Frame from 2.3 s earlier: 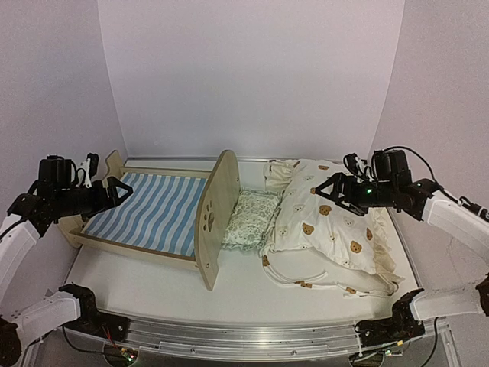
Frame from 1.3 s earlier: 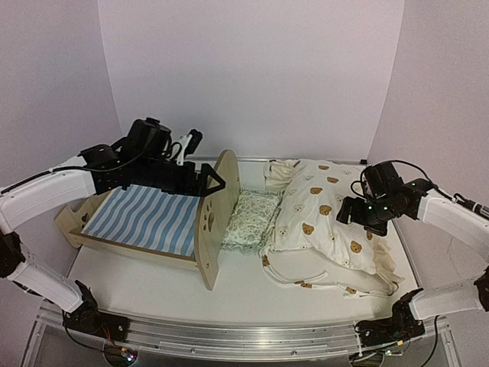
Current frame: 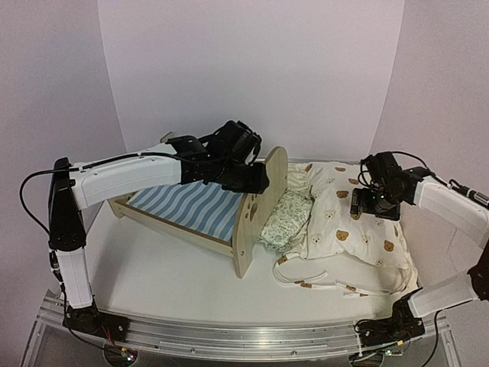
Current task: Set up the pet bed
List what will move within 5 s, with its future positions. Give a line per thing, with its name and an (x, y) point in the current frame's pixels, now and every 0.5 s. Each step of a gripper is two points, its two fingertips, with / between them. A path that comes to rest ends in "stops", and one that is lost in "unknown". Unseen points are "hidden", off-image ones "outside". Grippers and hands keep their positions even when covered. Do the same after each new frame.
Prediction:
cream bear-print cushion with ties: (349, 219) (349, 219) (349, 219) (344, 202) (336, 178) (278, 143) (223, 156) (210, 184) (204, 198) (205, 198) (209, 199)
small green floral pillow: (287, 220) (287, 220) (287, 220) (288, 220) (291, 220) (291, 219) (291, 219) (291, 219) (291, 219) (291, 219) (295, 216)
robot's left gripper: (257, 185)/(269, 186) (233, 182)/(264, 184) (150, 190)/(182, 187) (145, 195)/(175, 190) (144, 194)/(173, 190) (140, 200)/(169, 197) (140, 212)/(168, 209) (135, 213)/(163, 209) (125, 214)/(154, 207) (129, 214)/(159, 207) (128, 200)/(159, 194)
robot's right gripper: (354, 208)/(383, 213) (338, 188)/(365, 198) (311, 199)/(339, 201) (334, 207)/(338, 207) (349, 155)/(349, 155) (305, 102)/(306, 102) (190, 119)/(191, 118) (191, 166)/(191, 165) (200, 194)/(228, 171) (237, 210)/(273, 198) (234, 223)/(262, 215)

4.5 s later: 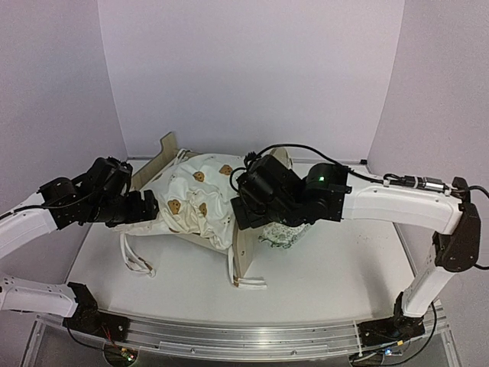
wooden pet bed with striped base: (206, 202) (211, 200) (224, 198) (235, 197) (238, 199) (242, 202) (243, 206) stops
cream bear-print cushion with ties: (205, 198) (209, 199) (232, 200) (251, 201) (255, 204) (259, 207) (259, 211) (260, 214) (260, 214) (262, 214) (259, 207)
small green floral pillow: (291, 219) (296, 215) (312, 206) (325, 200) hidden hidden hidden (328, 196) (328, 196) (328, 196) hidden
robot's left gripper: (129, 214)/(159, 207) (128, 200)/(159, 194) (127, 194)/(159, 190) (138, 205)/(163, 204) (139, 212)/(153, 211) (154, 222)/(157, 222) (146, 239)/(159, 237) (136, 215)/(162, 209) (180, 222)/(206, 219) (201, 249)/(222, 246) (213, 233)/(219, 232)
robot's right gripper: (237, 210)/(273, 198) (234, 223)/(262, 215) (285, 215)/(307, 209) (316, 214)/(336, 207) (321, 215)/(330, 211) (331, 217)/(335, 216) (332, 229)/(342, 226) (332, 227)/(356, 219) (327, 219)/(350, 212) (322, 223)/(344, 215) (298, 222)/(321, 214)

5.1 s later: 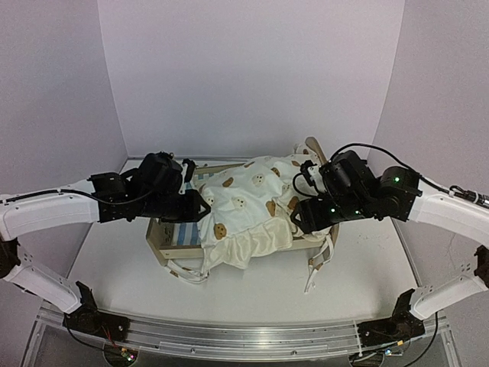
cream bear-print cushion with ties: (258, 205) (252, 215) (252, 215) (252, 213) (244, 205) (239, 206) (237, 206) (239, 204) (239, 206) (230, 211) (233, 213)
robot's left gripper: (202, 211)/(209, 210) (158, 200)/(168, 198) (183, 228)/(203, 225) (208, 241)/(211, 240) (183, 202)/(183, 202) (169, 203)/(171, 202) (172, 209)/(174, 209) (184, 206)/(186, 206) (175, 211)/(191, 210) (162, 210)/(187, 209) (151, 209)/(178, 209)
robot's right gripper: (292, 218)/(315, 210) (289, 213)/(315, 205) (288, 214)/(315, 205) (290, 218)/(319, 208) (291, 217)/(321, 208) (286, 225)/(316, 214) (289, 222)/(292, 221) (297, 193)/(299, 193) (287, 207)/(306, 199) (260, 198)/(289, 186) (248, 208)/(280, 186)

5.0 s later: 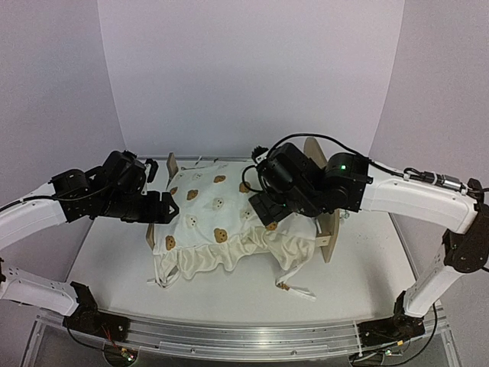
cream bear-print cushion with ties: (233, 213) (236, 214) (236, 214) (237, 209) (240, 195) (240, 203) (241, 207) stops
robot's left gripper: (152, 212)/(178, 211) (163, 199)/(189, 197) (167, 194)/(191, 191) (189, 194)/(191, 194) (194, 164)/(195, 164) (192, 184)/(192, 184) (183, 183)/(201, 180) (157, 165)/(182, 161) (141, 178)/(166, 175) (132, 180)/(158, 177) (133, 186)/(158, 183)
robot's right gripper: (258, 203)/(291, 182) (285, 185)/(317, 179) (276, 196)/(307, 192) (278, 200)/(280, 200) (272, 155)/(272, 155) (271, 174)/(275, 172) (250, 169)/(280, 158) (181, 245)/(205, 221) (165, 263)/(183, 245) (162, 263)/(178, 248) (176, 249)/(176, 249)

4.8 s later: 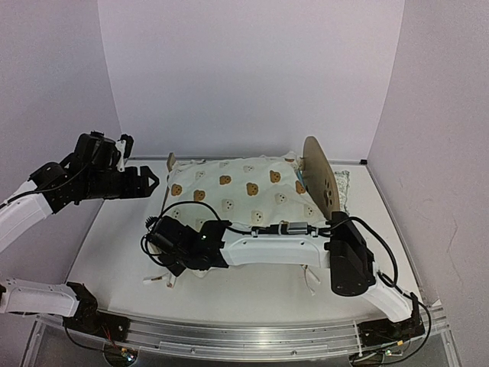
cream bear-print cushion with ties: (241, 210) (241, 209) (246, 204) (248, 200) (250, 197) (251, 196) (250, 197) (249, 199) (247, 201) (246, 203) (244, 205)
robot's left gripper: (132, 185)/(158, 182) (133, 186)/(158, 184) (149, 181)/(170, 181) (169, 192)/(181, 196) (194, 211)/(205, 215) (200, 214)/(206, 216) (191, 191)/(191, 191) (174, 188)/(175, 189) (166, 203)/(167, 203) (138, 215)/(169, 214) (143, 223)/(163, 222)
robot's right gripper: (173, 252)/(176, 249) (176, 233)/(176, 232) (203, 193)/(204, 192) (218, 168)/(219, 167) (218, 171)/(218, 171) (218, 172)/(218, 172) (219, 176)/(219, 176) (213, 182)/(214, 182) (204, 194)/(205, 193) (196, 212)/(197, 212) (193, 217)/(194, 217)

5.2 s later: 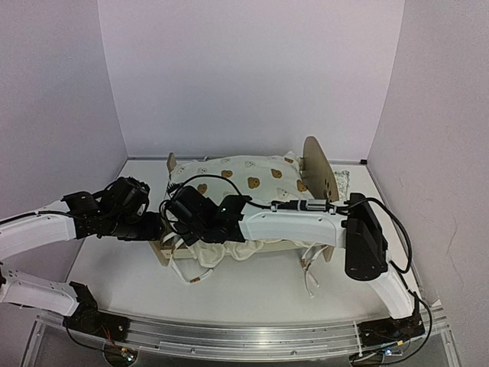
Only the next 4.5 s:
wooden pet bed with striped base: (243, 208) (243, 208) (244, 206) (246, 202) (248, 199) stops
cream bear-print cushion with ties: (244, 205) (243, 205) (243, 203) (244, 200) (245, 198) stops
robot's left gripper: (145, 230)/(164, 229) (152, 231)/(155, 231) (152, 227)/(155, 227) (153, 221)/(155, 221) (154, 215)/(157, 215) (154, 211)/(157, 211) stops
robot's right gripper: (191, 220)/(192, 219) (187, 234)/(198, 226) (193, 235)/(213, 218) (204, 284)/(214, 269) (186, 290)/(196, 271) (165, 274)/(181, 252) (163, 262)/(183, 242) (162, 259)/(182, 239) (160, 250)/(175, 234) (168, 252)/(174, 245)

